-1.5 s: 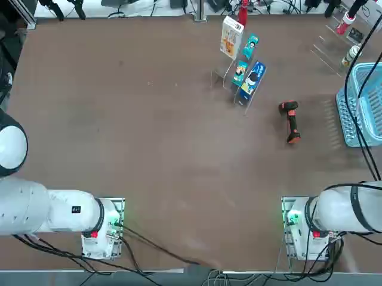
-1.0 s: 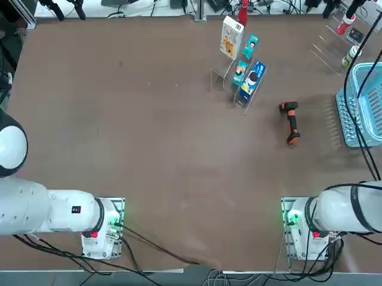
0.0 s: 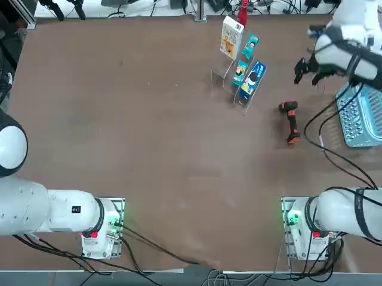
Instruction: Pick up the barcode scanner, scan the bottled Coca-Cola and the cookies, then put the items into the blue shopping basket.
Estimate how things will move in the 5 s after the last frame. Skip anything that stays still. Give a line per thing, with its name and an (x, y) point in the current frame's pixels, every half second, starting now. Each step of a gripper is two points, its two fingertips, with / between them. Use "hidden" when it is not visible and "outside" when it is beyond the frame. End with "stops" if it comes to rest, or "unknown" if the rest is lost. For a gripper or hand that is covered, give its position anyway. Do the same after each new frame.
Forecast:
black and orange barcode scanner: (291, 121) (291, 121) (291, 121) (291, 121) (292, 119) (299, 106) (303, 75) (292, 54) (282, 46) (274, 46) (267, 46)
right gripper: (296, 83)/(314, 84) (291, 97)/(307, 98) (285, 111)/(301, 112) (282, 122)/(297, 123) (287, 120)/(295, 120) (293, 106)/(302, 106) (297, 75)/(306, 75) (287, 53)/(296, 55) (277, 45)/(285, 48) (271, 44)/(277, 49) (265, 43)/(269, 50)

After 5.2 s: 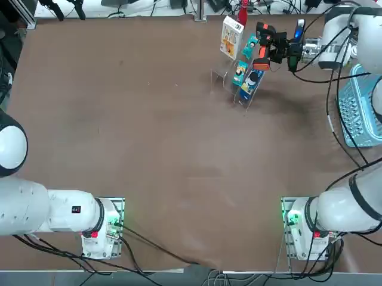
black and orange barcode scanner: (263, 46) (261, 45) (258, 49) (256, 52) (256, 56) (257, 66) (252, 82) (255, 80) (257, 78) (266, 74) (281, 75)
right gripper: (261, 43)/(265, 50) (260, 42)/(263, 49) (257, 46)/(260, 53) (255, 49)/(258, 56) (255, 52)/(258, 60) (255, 62)/(258, 69) (251, 78)/(254, 85) (252, 76)/(255, 84) (254, 74)/(257, 81) (263, 70)/(267, 77) (278, 71)/(282, 77)

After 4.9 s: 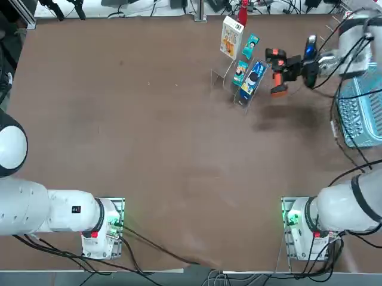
black and orange barcode scanner: (277, 71) (292, 85) (306, 98) (306, 108) (301, 117) stops
right gripper: (275, 68)/(278, 74) (287, 82)/(293, 85) (300, 97)/(307, 96) (300, 108)/(308, 107) (296, 118)/(305, 117) (296, 112)/(308, 114) (298, 89)/(313, 91) (301, 41)/(319, 42) outside outside outside

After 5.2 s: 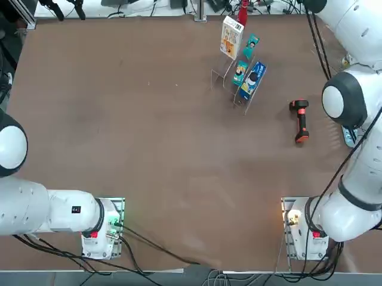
red Coca-Cola bottle: (243, 14) (243, 14) (243, 14) (243, 15) (242, 16) (247, 20) (285, 17) (329, 21) hidden (380, 108) (376, 109)
right gripper: outside outside (235, 4)/(251, 6) (237, 6)/(249, 7) (239, 8)/(247, 9) (245, 8)/(254, 8) outside outside outside outside outside

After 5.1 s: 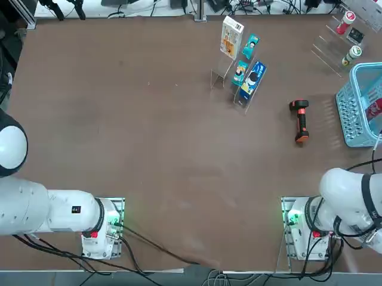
right gripper: outside outside outside outside outside outside outside (229, 14)/(244, 7) (225, 24)/(240, 14) (224, 30)/(239, 20) (227, 35)/(237, 25)

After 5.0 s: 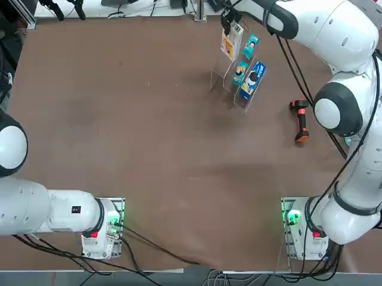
white and orange cookie box: (232, 39) (256, 30) (280, 20) (332, 21) (370, 58) (380, 93) (379, 104) (375, 104) (369, 105) (364, 105) (364, 105)
right gripper: (227, 35)/(237, 25) (252, 22)/(263, 14) (278, 10)/(290, 4) (332, 6)/(345, 1) outside outside outside (377, 95)/(381, 104) (374, 97)/(381, 106) (372, 83)/(381, 92) (374, 54)/(381, 61)

